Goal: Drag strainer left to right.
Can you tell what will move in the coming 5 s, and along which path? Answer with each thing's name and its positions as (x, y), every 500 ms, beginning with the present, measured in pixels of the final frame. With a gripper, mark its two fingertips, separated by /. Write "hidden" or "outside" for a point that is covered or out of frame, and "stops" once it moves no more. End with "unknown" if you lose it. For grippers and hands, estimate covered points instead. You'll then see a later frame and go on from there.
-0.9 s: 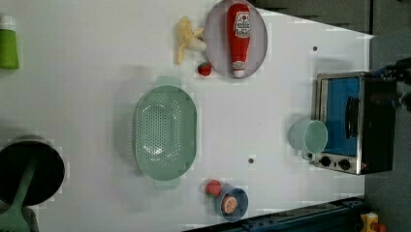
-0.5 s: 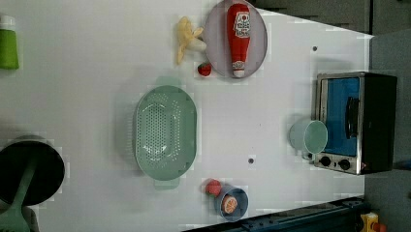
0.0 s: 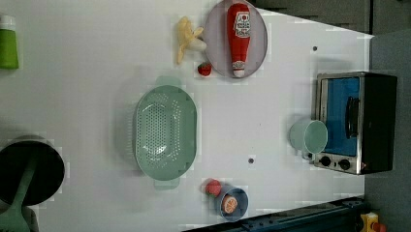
green oval strainer: (166, 133) (166, 133) (166, 133) (166, 133) (168, 135) (166, 133) (184, 132) (201, 131) (219, 129) (242, 127) (265, 123)
black robot gripper: outside (254, 133)/(277, 162) (200, 129)/(214, 164) (167, 117)/(175, 151) (166, 124)/(171, 153) (170, 113)/(174, 144) (187, 113)/(191, 143) (205, 114)/(207, 142) (223, 114)/(224, 142) (244, 111)/(245, 137) (265, 109)/(265, 134)

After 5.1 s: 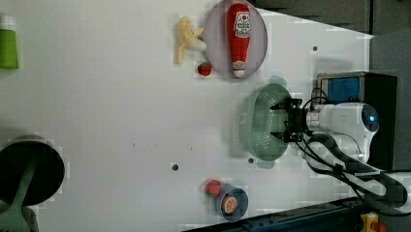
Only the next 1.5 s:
black robot gripper: (270, 108)/(270, 133) (278, 110)/(278, 135) (284, 111)/(289, 137) (332, 110)/(335, 140)

